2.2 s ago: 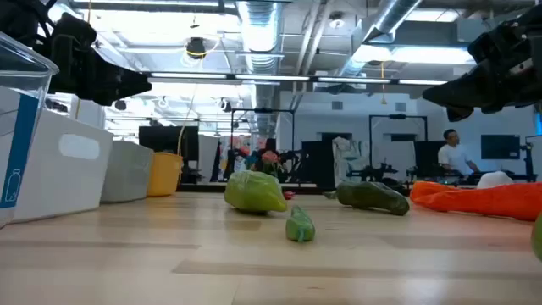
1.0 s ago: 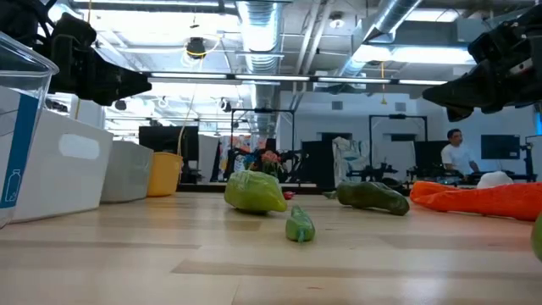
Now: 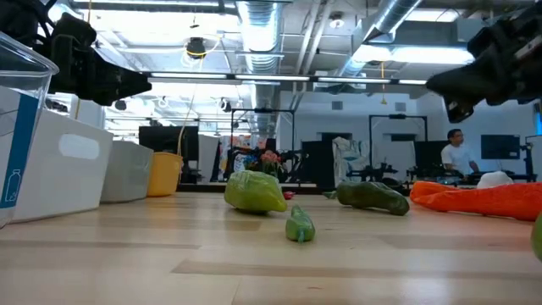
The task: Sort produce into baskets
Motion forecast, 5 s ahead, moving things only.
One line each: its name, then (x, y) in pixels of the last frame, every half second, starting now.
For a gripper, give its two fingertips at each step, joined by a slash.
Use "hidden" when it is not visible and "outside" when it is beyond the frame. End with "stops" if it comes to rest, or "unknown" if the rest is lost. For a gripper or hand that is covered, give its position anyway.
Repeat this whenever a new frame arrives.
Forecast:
small orange carrot: (443, 193) (443, 193) (443, 193) (443, 193) (443, 193) (443, 193) (443, 193) (443, 193) (423, 174) (372, 126) (322, 77)
robot's left gripper: (150, 88)/(146, 82) (150, 88)/(146, 82) (150, 88)/(146, 82) (150, 88)/(146, 82) (150, 88)/(146, 82) (150, 88)/(147, 82) (150, 88)/(147, 82) (150, 88)/(147, 82) (150, 88)/(147, 82) (151, 84)/(147, 76) (149, 56)/(146, 45)
robot's right gripper: (430, 79)/(425, 84) (431, 65)/(425, 71) (430, 65)/(425, 71) (422, 71)/(418, 77) (419, 67)/(410, 90) (414, 89)/(413, 99) (416, 148)/(416, 147) (434, 193)/(432, 188) (438, 205)/(434, 200) (390, 173)/(389, 171) (290, 75)/(295, 81)

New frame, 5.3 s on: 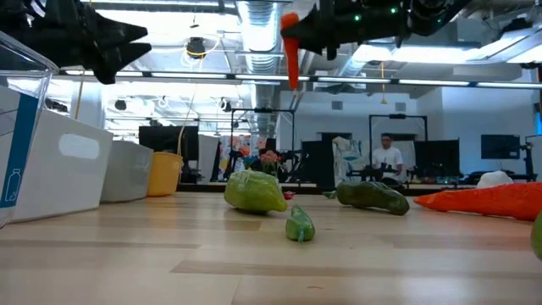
small orange carrot: (291, 48) (288, 39) (285, 30) (281, 19) (278, 9) (278, 10) (265, 33) (222, 77) (172, 115) hidden hidden
robot's left gripper: (152, 48)/(149, 35) (192, 58)/(193, 47) (248, 42)/(252, 33) (272, 31)/(278, 23) (282, 23)/(287, 14) (283, 24)/(284, 22) (265, 58)/(267, 57) (184, 109)/(185, 110) (131, 135)/(131, 137) (126, 146)/(126, 151) (127, 146)/(126, 152)
robot's right gripper: (281, 32)/(285, 40) (280, 28)/(284, 37) (278, 7)/(281, 17) outside/(276, 2) outside outside (292, 7)/(295, 22) (334, 58)/(333, 68) (332, 89)/(332, 98) (339, 91)/(336, 99) (397, 117)/(401, 130)

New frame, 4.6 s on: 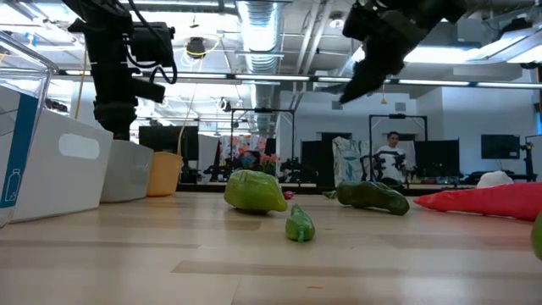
large orange carrot: (493, 201) (493, 201) (493, 201) (495, 201) (464, 184) (337, 119) (308, 77) (279, 36) (276, 30) (276, 30) (272, 43)
robot's left gripper: (126, 146)/(126, 152) (127, 146)/(126, 152) (127, 146)/(126, 152) (127, 146)/(126, 152) (131, 147)/(130, 152) (167, 123)/(168, 124) (227, 72)/(226, 64) (248, 48)/(246, 36) (282, 53)/(286, 43) (283, 53)/(285, 48) (273, 69)/(275, 65)
robot's right gripper: (348, 96)/(344, 105) (406, 117)/(412, 131) (435, 172)/(439, 175) (453, 212)/(455, 208) (416, 187)/(418, 188) (306, 99)/(307, 104) (272, 23)/(273, 27) (271, 11)/(272, 16) (271, 5)/(272, 9) (271, 5)/(272, 10) (271, 21)/(276, 32)

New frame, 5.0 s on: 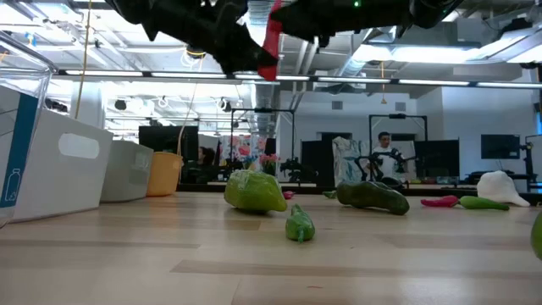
large orange carrot: (272, 43) (218, 78) (153, 120) hidden hidden hidden hidden hidden hidden hidden hidden
long dark green pepper: (372, 197) (372, 197) (372, 197) (372, 197) (372, 197) (378, 196) (353, 174) (306, 137) (275, 99) (269, 88) (268, 87)
robot's left gripper: (273, 69)/(275, 65) (210, 102)/(210, 100) (138, 135)/(137, 136) (119, 143)/(117, 151) (122, 144)/(119, 153) (123, 145)/(120, 153) (131, 141)/(129, 148) (216, 93)/(213, 83) (244, 70)/(239, 59) (266, 69)/(263, 58) (268, 61)/(266, 55)
robot's right gripper: (271, 21)/(276, 32) (282, 69)/(288, 77) (306, 105)/(312, 114) (332, 120)/(338, 131) (344, 158)/(354, 166) (361, 203)/(372, 203) (354, 191)/(359, 192) (290, 135)/(295, 141) (258, 88)/(262, 95) (255, 81)/(259, 88) (255, 81)/(259, 88)

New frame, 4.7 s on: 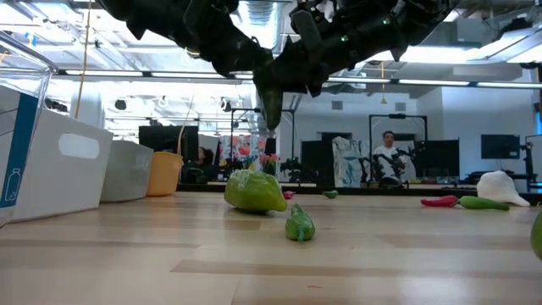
long dark green pepper: (268, 87) (268, 87) (247, 91) (176, 91) (79, 102) hidden hidden hidden hidden hidden hidden
robot's left gripper: (268, 64)/(265, 53) (267, 61)/(266, 55) (258, 68)/(257, 62) (184, 70)/(181, 62) (100, 92)/(96, 84) (91, 115)/(85, 105) (91, 126)/(83, 119) (92, 126)/(84, 119) (93, 126)/(85, 119) (98, 126)/(91, 118) (98, 126)/(91, 118)
robot's right gripper: (255, 81)/(259, 88) (255, 81)/(259, 88) (255, 83)/(263, 96) (264, 100)/(272, 113) (263, 88)/(269, 105) (263, 82)/(269, 103) (268, 78)/(277, 107) (270, 65)/(280, 99) (267, 75)/(285, 101) (241, 155)/(264, 167) (239, 173)/(263, 178)

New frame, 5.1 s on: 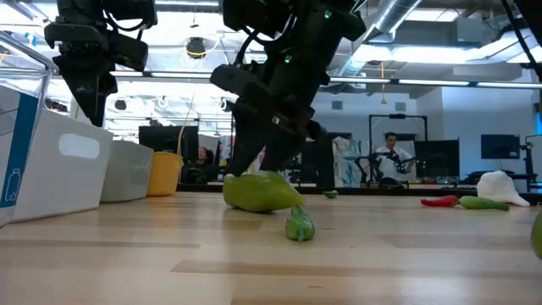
large light green pepper: (260, 192) (262, 192) (252, 191) (251, 191) (249, 190) (252, 192) (256, 192) (260, 191) (261, 191) (259, 187) (256, 183)
robot's left gripper: (98, 126)/(91, 118) (99, 126)/(92, 118) (107, 125)/(99, 116) (143, 112)/(136, 99) (195, 117)/(184, 105) (213, 157)/(201, 149) (220, 137)/(210, 129) (226, 115)/(216, 104) (257, 118)/(249, 110) (273, 175)/(260, 176) (268, 195)/(256, 199)
robot's right gripper: (239, 174)/(264, 180) (245, 178)/(262, 184) (238, 174)/(247, 178) (239, 175)/(246, 178) (238, 174)/(244, 176) (238, 173)/(243, 175) (240, 165)/(245, 167) (269, 121)/(273, 123) (324, 61)/(326, 63) (347, 59)/(349, 60) (371, 68)/(372, 69)

